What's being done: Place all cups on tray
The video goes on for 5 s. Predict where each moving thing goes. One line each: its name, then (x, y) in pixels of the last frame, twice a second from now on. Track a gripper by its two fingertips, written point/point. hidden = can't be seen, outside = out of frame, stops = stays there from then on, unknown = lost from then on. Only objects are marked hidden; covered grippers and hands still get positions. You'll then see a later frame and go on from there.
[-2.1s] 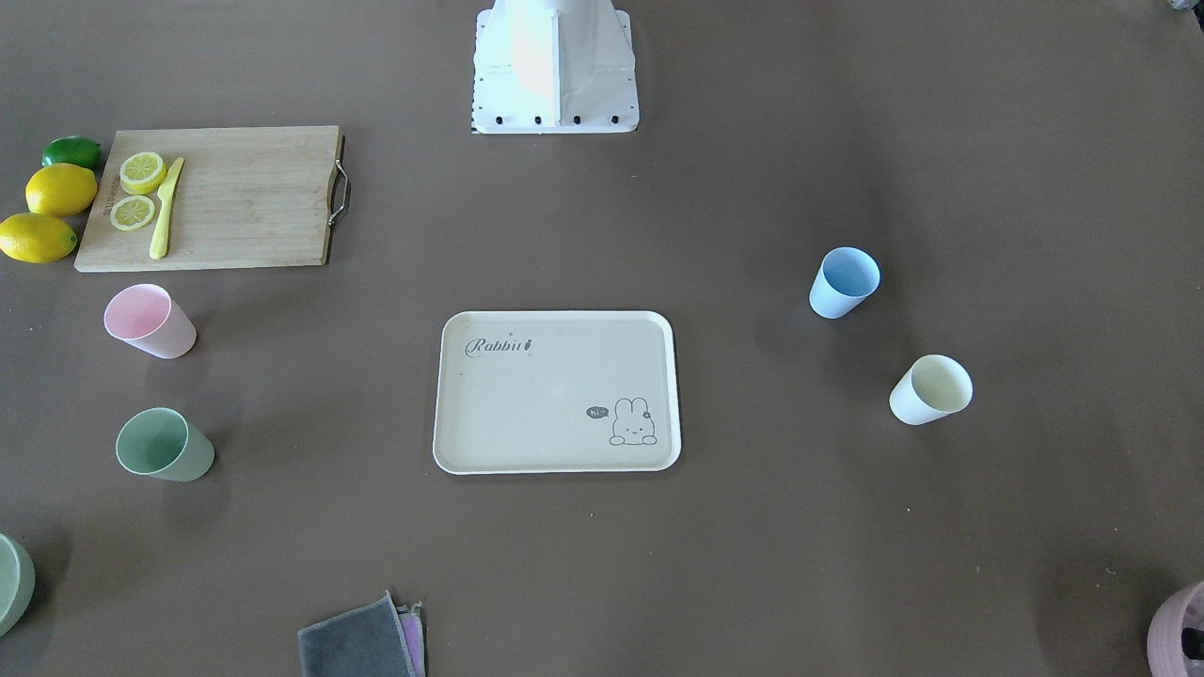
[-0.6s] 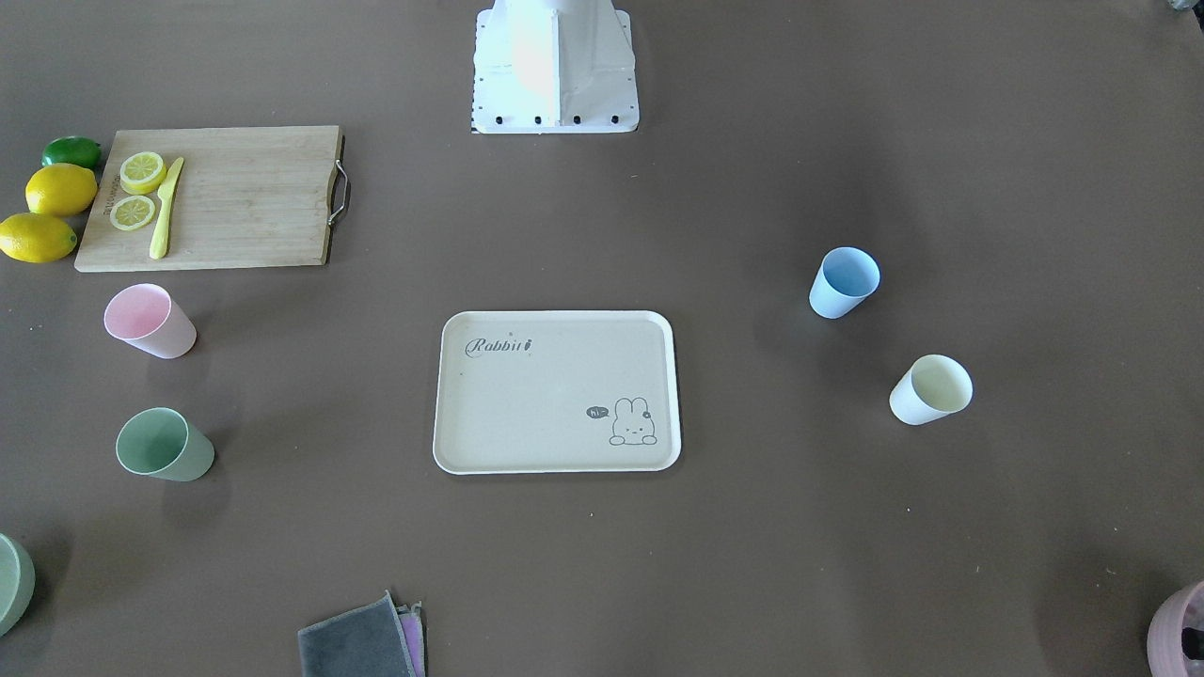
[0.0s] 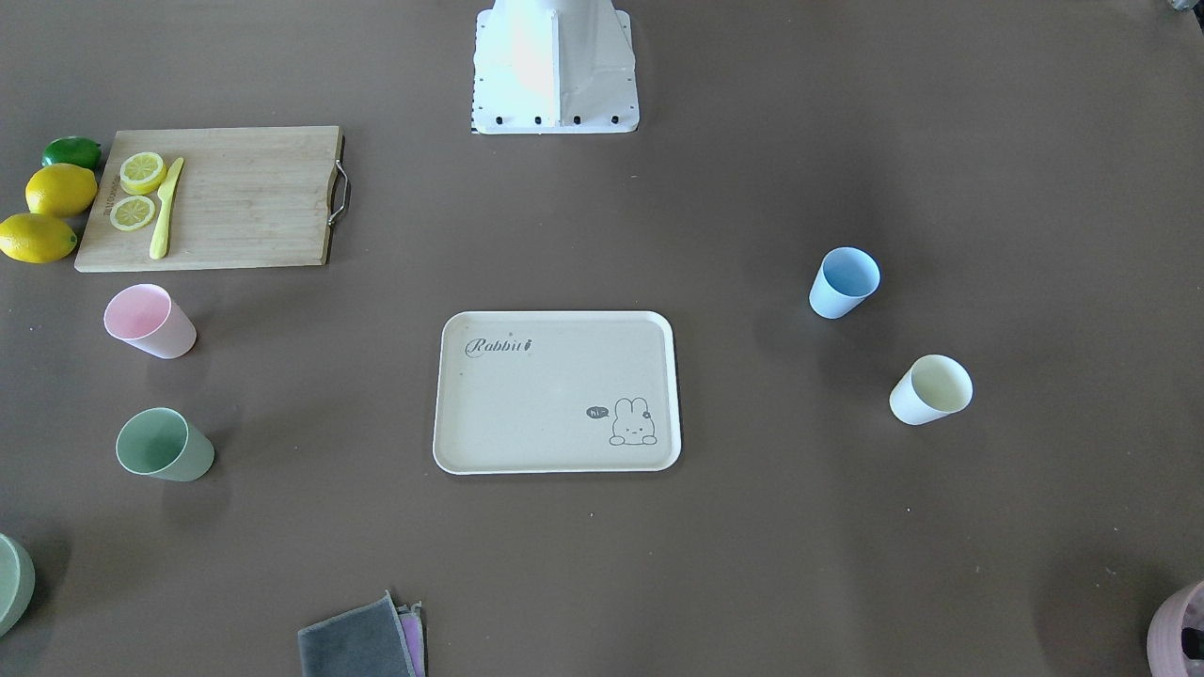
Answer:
cream cup: (931, 389) (931, 389) (931, 389) (931, 389) (931, 389) (917, 392) (892, 396) (804, 402) (707, 407) (649, 410) (650, 410)
robot's left gripper: outside outside (1131, 363)/(1066, 342) (1027, 382)/(964, 365) (993, 390)/(942, 377) (948, 392)/(936, 389) (895, 398)/(893, 398) (740, 378)/(738, 377) (685, 398)/(682, 398) (683, 409)/(668, 408) (712, 405)/(649, 399)
robot's right gripper: outside outside (27, 349)/outside (49, 351)/outside (52, 351)/outside (53, 350)/outside (53, 350)/outside (62, 353)/outside (66, 352)/outside (68, 346)/outside (96, 326)/(17, 331)

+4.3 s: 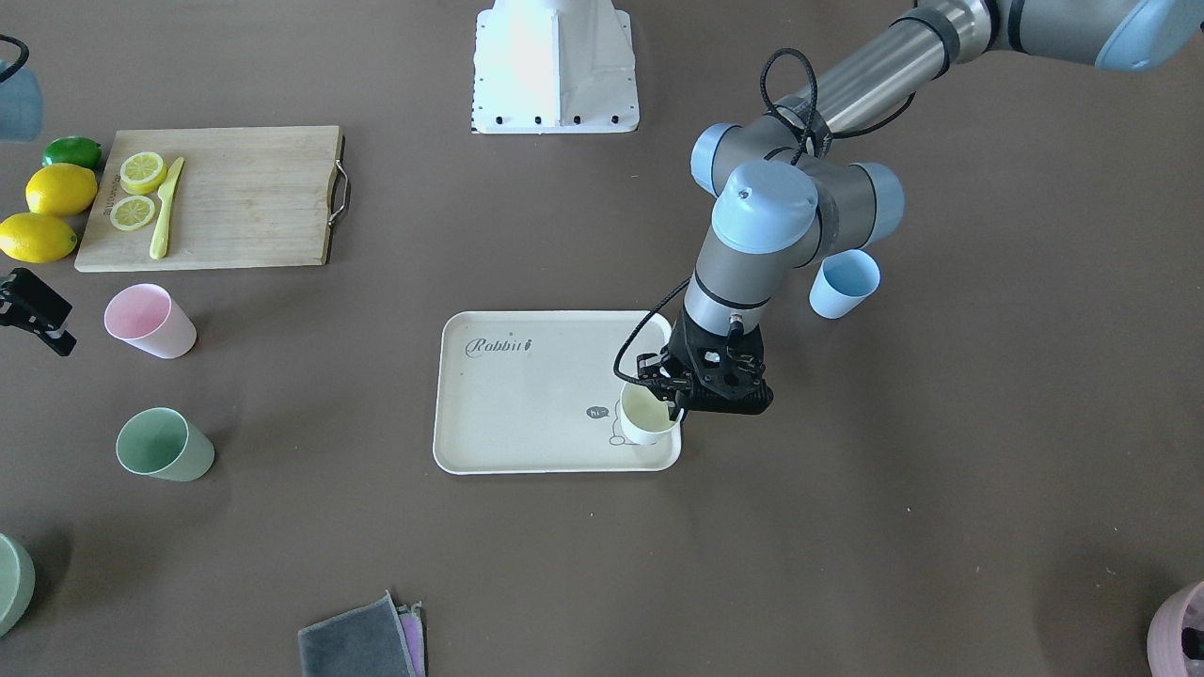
pink cup: (149, 320) (149, 320) (149, 320) (163, 320) (229, 320) (295, 321) (359, 322) (415, 322) (470, 322) (487, 322) (487, 322)
robot's left gripper: (680, 409)/(677, 409) (693, 405)/(649, 402) (770, 401)/(695, 393) (806, 396)/(730, 387) (808, 397)/(733, 388) (813, 397)/(737, 388) (870, 402)/(794, 389) (899, 403)/(822, 388) (901, 403)/(823, 388) (910, 374)/(834, 357) (952, 305)/(883, 292)
robot's right gripper: (66, 349)/outside (84, 335)/(4, 339) (112, 317)/(36, 321) (138, 318)/(70, 322) (129, 325)/(121, 325) (202, 334)/(198, 334) (354, 325)/(351, 325) (448, 325)/(445, 325) (480, 329)/(458, 330) (466, 336)/(392, 338) (300, 382)/(210, 390)

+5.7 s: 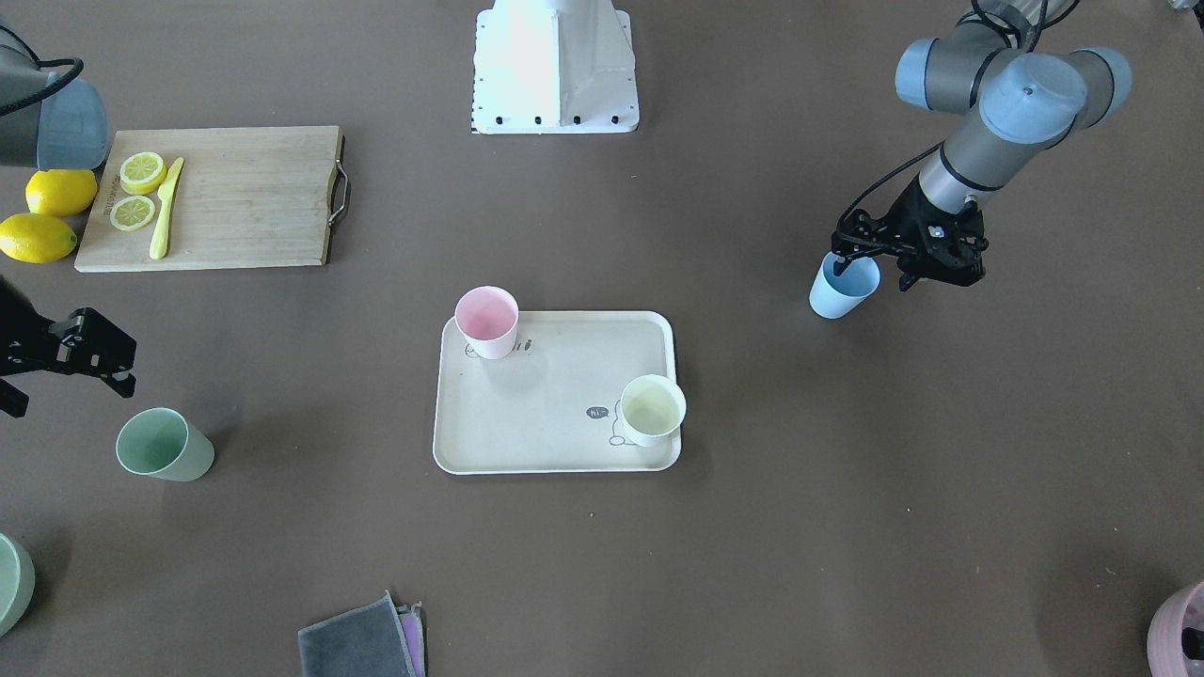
blue cup: (845, 282) (829, 275) (814, 269) (749, 285) (671, 308) (635, 319) stops
green cup: (164, 444) (164, 444) (164, 444) (164, 444) (164, 444) (164, 444) (164, 444) (164, 444) (168, 442) (189, 435) (258, 425)
robot's left gripper: (900, 276)/(840, 263) (869, 280)/(854, 276) (808, 271)/(806, 271) (714, 290)/(712, 290) (668, 315)/(666, 314) (662, 319)/(654, 318) (731, 328)/(668, 317) (874, 336)/(793, 317) (891, 335)/(810, 316) (892, 336)/(811, 317) (906, 339)/(824, 320)
robot's right gripper: (125, 390)/(25, 408) (116, 389)/(16, 405) (52, 381)/outside (26, 380)/outside (26, 382)/outside (30, 382)/outside (60, 385)/outside (125, 426)/(44, 439) (162, 446)/(95, 456) (167, 446)/(162, 447) (260, 448)/(257, 448)

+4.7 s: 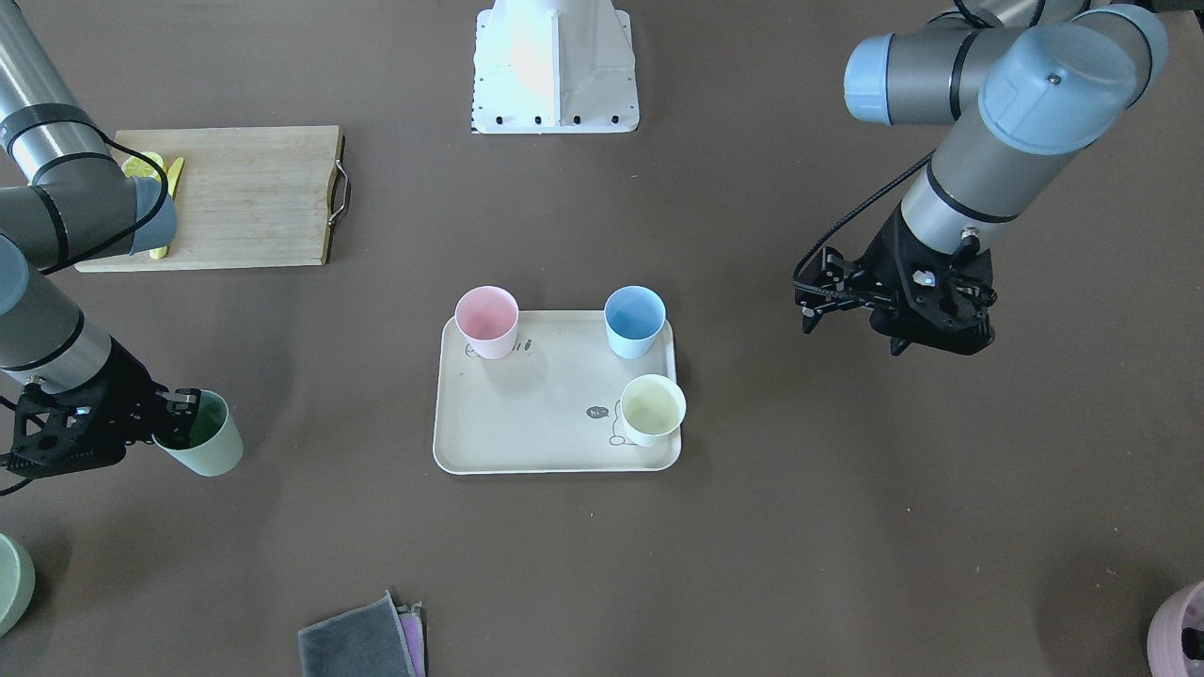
green cup: (198, 433) (304, 419) (411, 405) (468, 399) (475, 400) stops
robot's left gripper: (893, 336)/(811, 317) (961, 347)/(877, 327) (1134, 367)/(1040, 343) (1154, 367)/(1061, 343) (1166, 356)/(1074, 332) outside outside outside stops
robot's right gripper: (188, 448)/(185, 449) (328, 440)/(325, 440) (445, 407)/(443, 407) (472, 405)/(450, 402) (468, 416)/(395, 411) (230, 423)/(135, 430) outside outside outside outside outside

